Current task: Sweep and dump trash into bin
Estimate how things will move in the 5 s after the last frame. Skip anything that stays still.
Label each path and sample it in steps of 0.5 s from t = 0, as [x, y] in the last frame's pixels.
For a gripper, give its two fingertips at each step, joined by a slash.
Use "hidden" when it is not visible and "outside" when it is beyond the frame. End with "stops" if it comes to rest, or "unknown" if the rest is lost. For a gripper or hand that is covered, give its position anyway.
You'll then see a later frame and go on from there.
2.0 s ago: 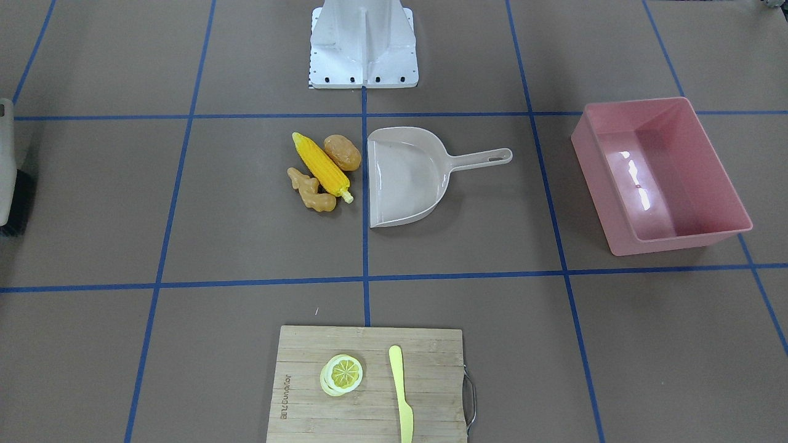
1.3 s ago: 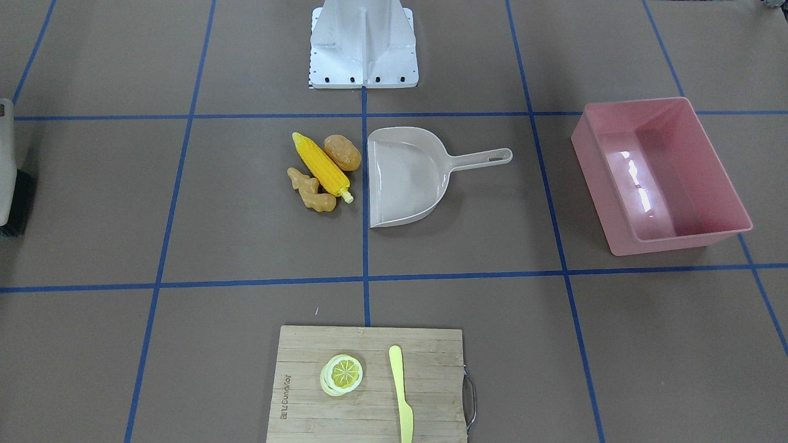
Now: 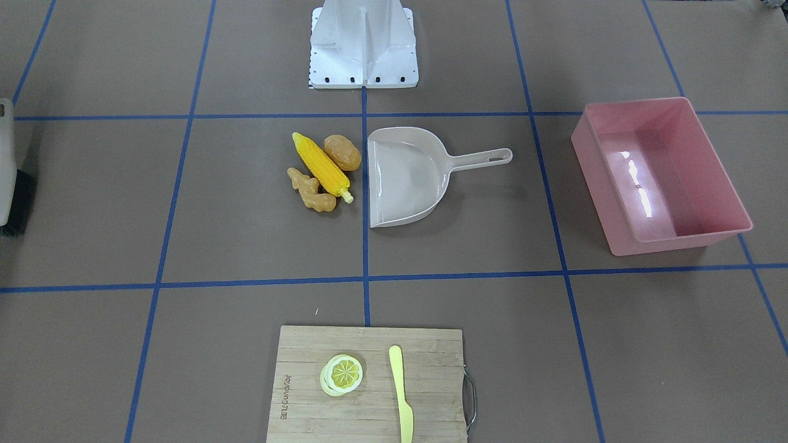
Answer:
white brush with black bristles: [9, 177] [9, 177] [9, 177] [9, 177] [9, 177] [9, 177] [9, 177] [9, 177] [9, 177] [25, 176] [85, 167]
robot's left gripper: outside outside/[759, 151] [696, 202]/[650, 174] [581, 197]/[545, 157] [515, 181]/[489, 136] [491, 172]/[471, 125] [490, 168]/[477, 124] [482, 168]/[472, 129] [480, 164]/[470, 128] [478, 178]/[467, 143] [473, 186]/[462, 151]
robot's right gripper: outside outside outside outside outside outside [35, 132]/outside [39, 127]/[1, 129] [35, 125]/[8, 126] [41, 125]/[29, 126] [101, 114]/[89, 116]

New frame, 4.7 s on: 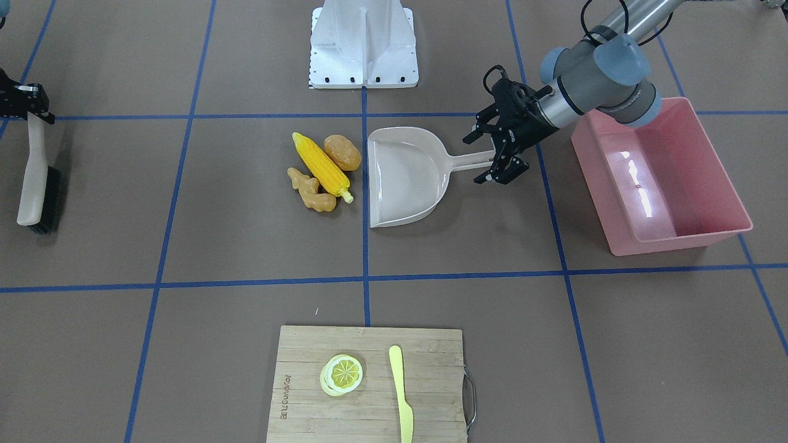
white brush with black bristles: [38, 176] [128, 159] [218, 142] [270, 136] [283, 141] [300, 145] [324, 145] [346, 143] [364, 140] [368, 139] [373, 138]
yellow corn cob: [321, 166] [321, 166] [321, 166] [322, 166] [324, 167] [330, 166] [350, 161] [367, 155] [382, 150] stops
brown potato: [342, 153] [342, 153] [342, 153] [342, 153] [342, 153] [347, 151] [367, 144] [392, 146] [413, 149] [416, 151] [418, 153]
tan ginger root: [310, 192] [310, 192] [310, 192] [311, 193] [312, 196] [319, 199] [343, 204] [359, 204] [371, 204] stops
robot's left gripper: [476, 181]/[465, 145] [466, 187]/[456, 152] [458, 183]/[449, 149] [456, 188]/[446, 154] stops
robot's right gripper: [58, 122]/[46, 124] [144, 100]/[132, 101] [243, 79]/[230, 79] [272, 79]/[259, 80] [283, 87]/[270, 87] [306, 95]/[294, 96] [329, 96]/[317, 97] [354, 95]/[342, 96] [372, 87]/[360, 88] [393, 79]/[381, 80] [386, 75]/[374, 75]

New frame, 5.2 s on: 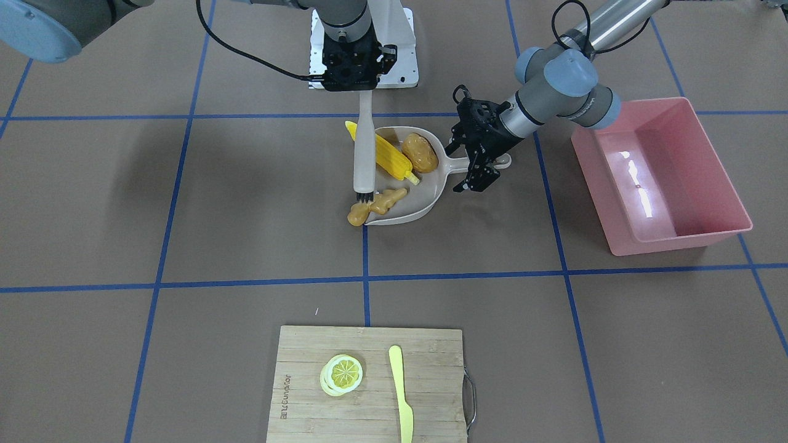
white brush with black bristles: [364, 145] [346, 164] [328, 182] [329, 189] [349, 182] [367, 171] [383, 164] [396, 161] [409, 159] [376, 164] [339, 169]
tan ginger root: [376, 206] [376, 206] [376, 206] [378, 204] [387, 200] [404, 193] [414, 190] stops
robot's right gripper: [377, 81]/[364, 82] [351, 104]/[338, 105] [327, 121]/[314, 122] [326, 137]/[314, 139] [344, 122]/[332, 124] [364, 107]/[352, 109] [379, 104]/[367, 106] [396, 103]/[384, 105] [407, 95]/[395, 97] [415, 81]/[402, 82] [385, 79]/[371, 79]

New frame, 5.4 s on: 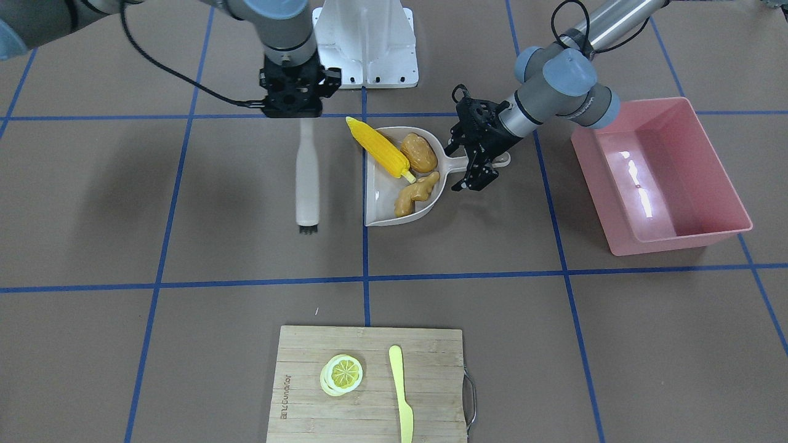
white brush with black bristles: [307, 174] [223, 178] [140, 182] [95, 188] [62, 195] [32, 196] [9, 187] [3, 184] stops
white dustpan: [411, 174] [411, 176] [410, 178] [409, 178] [407, 177] [403, 170] [397, 151] [438, 158] [501, 155] [587, 143] [649, 144]
yellow corn cob: [380, 149] [375, 154] [369, 160] [367, 159] [365, 157] [360, 148] [355, 127] [393, 132] [451, 130] [532, 122] [598, 130]
brown potato: [417, 153] [415, 154] [412, 156] [410, 155] [409, 154] [405, 147] [401, 129] [437, 132] [492, 126] [565, 110] [625, 113]
tan ginger root: [416, 194] [416, 197] [416, 199] [415, 198] [414, 197] [409, 190] [404, 173] [449, 178] [517, 174] [607, 161] [672, 157]
robot's left gripper: [452, 188]/[443, 159] [446, 182]/[442, 168] [445, 179]/[443, 171] [444, 176]/[443, 174] [443, 174]/[443, 174] [436, 164]/[436, 163] [432, 150]/[431, 149] [466, 156]/[466, 156] [529, 141]/[528, 141] [612, 120]/[611, 120] [702, 99]/[701, 98]
robot's right gripper: [279, 113]/[264, 113] [185, 117]/[170, 116] [149, 115]/[134, 114] [118, 125]/[103, 124] [78, 133]/[63, 132] [57, 128]/[41, 126] [35, 121]/[21, 120] [25, 128]/[12, 128] [26, 130]/[14, 130] [32, 131]/[5, 132] [23, 135]/outside

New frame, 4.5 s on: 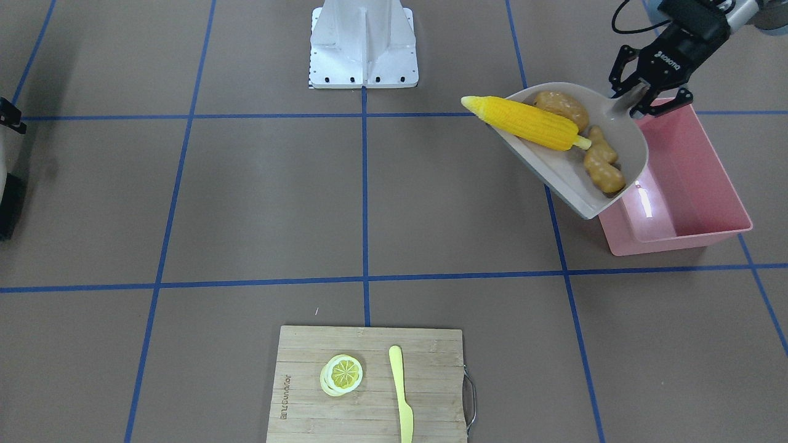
white dustpan: [582, 143] [644, 144] [705, 146] [739, 147] [746, 148] [755, 151] [768, 157] [784, 163] [783, 164] [776, 164] [728, 162]
yellow corn cob: [527, 122] [593, 130] [659, 137] [695, 142] [698, 144] [675, 154] [649, 167] [649, 174] [650, 171] [652, 164] hidden
brown potato: [560, 110] [620, 113] [680, 116] [716, 120] [726, 125] [728, 136] [713, 161] [684, 197] [670, 211] [660, 218] [655, 221]
tan ginger root: [602, 161] [667, 158] [732, 154] [769, 153] [778, 154] [741, 162] [685, 182] [653, 211] [643, 212] [639, 205] hidden
robot's left gripper: [604, 122]/[603, 122] [696, 100]/[695, 99] [739, 102]/[738, 102] [760, 113]/[759, 112] outside/[787, 120] outside outside outside outside outside [779, 125]/[778, 125]
robot's right gripper: [32, 131]/[6, 132] [25, 134]/outside outside outside outside outside outside outside outside stops

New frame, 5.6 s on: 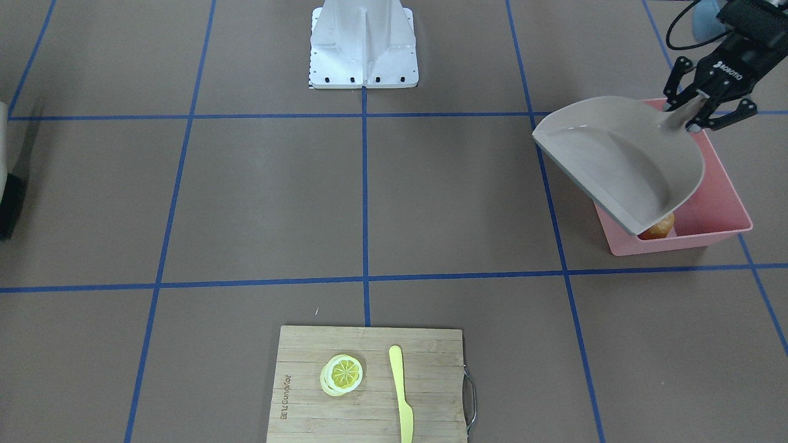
white dustpan: [628, 159] [557, 175] [488, 191] [466, 188] [444, 185] [422, 181] [415, 180] stops
robot's left gripper: [660, 134]/[659, 134] [563, 165]/[562, 164] [527, 176]/[526, 175] [494, 178]/[494, 177] [454, 180]/[454, 179] [451, 176]/[450, 175] [459, 176]/[459, 175] [457, 176]/[457, 175] [455, 176]/[455, 176] [452, 179]/[450, 172] [458, 182]/[451, 149]

